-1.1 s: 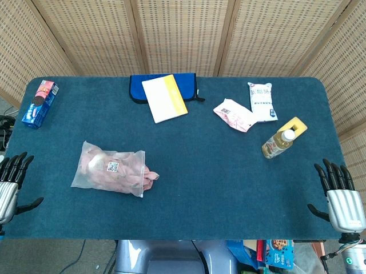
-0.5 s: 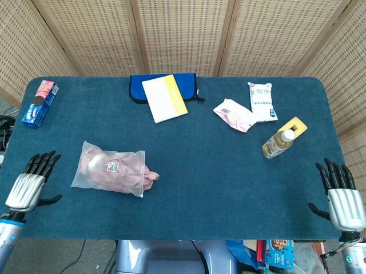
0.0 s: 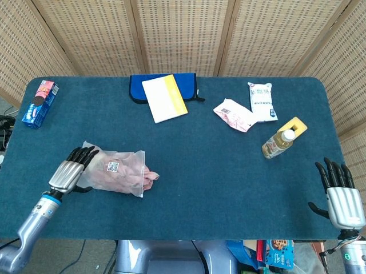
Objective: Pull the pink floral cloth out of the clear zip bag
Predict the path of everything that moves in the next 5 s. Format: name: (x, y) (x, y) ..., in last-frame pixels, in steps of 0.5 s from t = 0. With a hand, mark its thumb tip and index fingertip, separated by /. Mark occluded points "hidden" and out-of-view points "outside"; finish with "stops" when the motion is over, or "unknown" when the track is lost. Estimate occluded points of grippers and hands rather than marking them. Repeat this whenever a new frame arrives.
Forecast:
clear zip bag: (110, 170) (112, 170) (119, 171) (137, 171) (160, 164) (180, 165) (185, 165) (186, 164) (180, 165) (172, 168) (168, 174)
pink floral cloth: (116, 171) (119, 171) (126, 170) (144, 171) (168, 165) (189, 165) (193, 166) (193, 166) (187, 167) (180, 170) (177, 175)
left robot hand: (91, 188)/(99, 151) (103, 187)/(108, 150) (109, 183)/(111, 161) (121, 182)/(127, 162) (143, 174)/(150, 154) (164, 174)/(169, 155) (169, 175)/(174, 155) (169, 176)/(174, 156) (163, 177)/(169, 157) (156, 179)/(161, 159) (152, 182)/(157, 151)
right robot hand: (309, 203)/(316, 163) (307, 203)/(314, 163) (304, 204)/(311, 163) (284, 201)/(284, 158) (253, 193)/(248, 157) (229, 185)/(224, 157) (218, 181)/(215, 162) (213, 175)/(211, 166) (208, 176)/(207, 169) (203, 182)/(201, 174) (204, 187)/(202, 178)

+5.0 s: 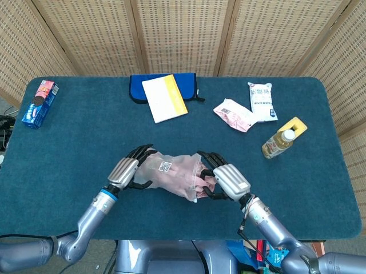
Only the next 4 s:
clear zip bag: (168, 174) (174, 178) (174, 178) (174, 179) (174, 179) (174, 179) (175, 177) (161, 166) (137, 152)
pink floral cloth: (177, 175) (183, 179) (183, 180) (183, 180) (182, 180) (182, 180) (183, 177) (190, 167) (199, 156)
left robot hand: (152, 182)/(157, 151) (137, 179)/(144, 144) (136, 166)/(147, 140) (146, 162)/(155, 145) (149, 158)/(155, 148) (150, 157)/(153, 153) (148, 157)/(150, 155) (126, 149)/(127, 146) (95, 138)/(96, 135)
right robot hand: (204, 187)/(202, 178) (214, 188)/(212, 180) (214, 191)/(211, 183) (213, 193)/(210, 185) (212, 192)/(209, 185) (212, 192)/(210, 184) (214, 189)/(212, 181) (226, 181)/(224, 173) (241, 174)/(239, 166)

